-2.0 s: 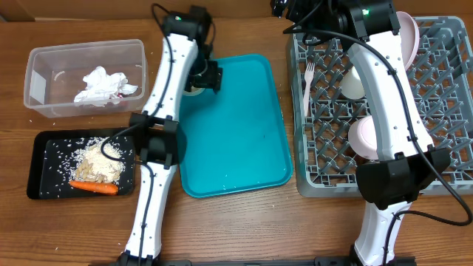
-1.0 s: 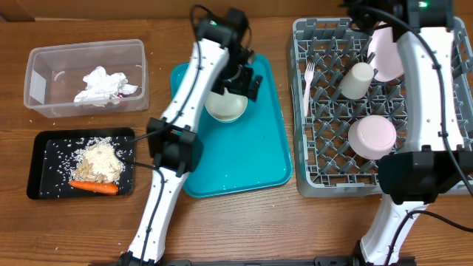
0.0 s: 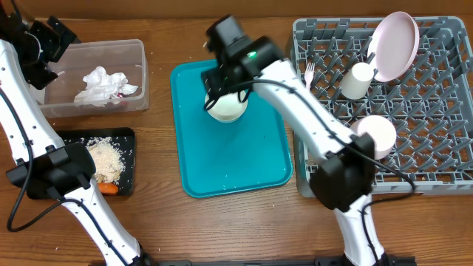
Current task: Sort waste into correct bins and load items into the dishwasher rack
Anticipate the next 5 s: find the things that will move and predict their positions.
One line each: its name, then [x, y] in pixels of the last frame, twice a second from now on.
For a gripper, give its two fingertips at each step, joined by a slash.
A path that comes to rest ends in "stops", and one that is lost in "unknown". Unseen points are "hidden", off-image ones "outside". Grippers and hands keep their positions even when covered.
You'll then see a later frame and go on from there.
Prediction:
white bowl: [226, 102] [226, 102] [226, 102] [227, 92] [333, 52] [419, 40] [443, 52] [426, 81] [427, 92] [427, 104] [428, 115]
robot's left gripper: [58, 75]/[79, 42] [54, 79]/[76, 46] [53, 78]/[77, 46] [53, 78]/[77, 46] [53, 78]/[77, 46] [50, 79]/[74, 48] [45, 75]/[70, 43] stops
robot's right gripper: [210, 94]/[236, 85] [205, 122]/[220, 112] [215, 122]/[220, 119] [210, 97]/[211, 97] [328, 37]/[328, 37] [432, 16]/[432, 16] [458, 35]/[458, 35] [439, 62]/[439, 63] [435, 72]/[435, 73] [434, 78]/[432, 82] outside

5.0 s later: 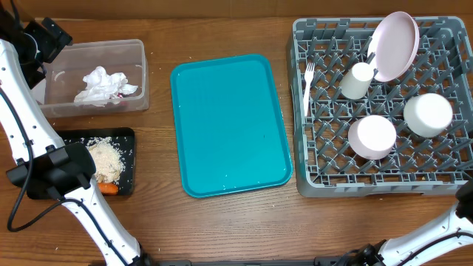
robot's right gripper: outside [423, 79]/[431, 90] [383, 65]/[398, 75] [372, 64]/[414, 91] [365, 70]/[413, 86] [421, 108]/outside [374, 126]/[414, 130] [363, 139]/[401, 142] [356, 143]/[391, 147] [352, 147]/[387, 152] [352, 147]/[387, 152]

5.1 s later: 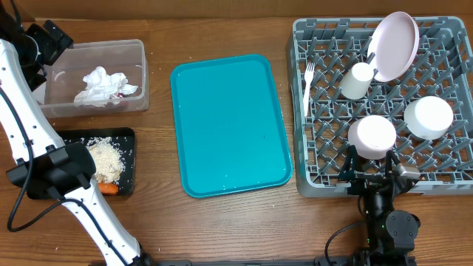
robot's left gripper: [46, 79]/[72, 47] [47, 80]/[72, 49] [42, 63]/[84, 45] [75, 144]/[115, 127] [104, 158]/[144, 151] [121, 157]/[161, 156] stops

